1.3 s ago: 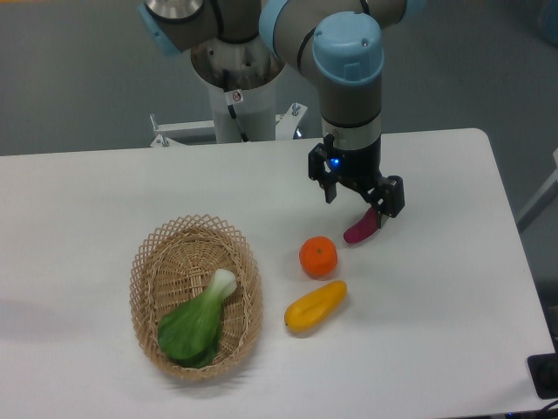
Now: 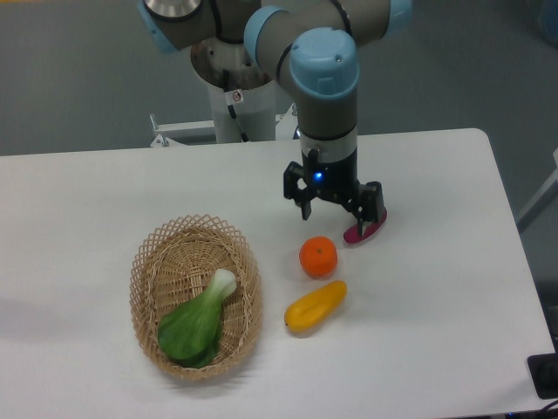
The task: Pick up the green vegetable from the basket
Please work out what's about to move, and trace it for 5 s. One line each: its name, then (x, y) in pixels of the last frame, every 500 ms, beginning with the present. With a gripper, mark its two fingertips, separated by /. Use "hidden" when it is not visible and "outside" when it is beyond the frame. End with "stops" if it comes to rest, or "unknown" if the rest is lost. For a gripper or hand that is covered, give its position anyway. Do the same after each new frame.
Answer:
green bok choy: (195, 323) (195, 323) (195, 323) (195, 323) (195, 323) (195, 323) (191, 323) (196, 330) (235, 323) (322, 296) (372, 278)
gripper: (358, 230)/(308, 216) (307, 260)/(258, 247) (259, 280)/(216, 261) (242, 282)/(202, 262) (237, 291)/(198, 270) (235, 294)/(202, 276) (228, 293)/(208, 282) (234, 297)/(214, 288) (271, 288)/(250, 278) (366, 266)/(344, 256) (419, 242)/(396, 232)

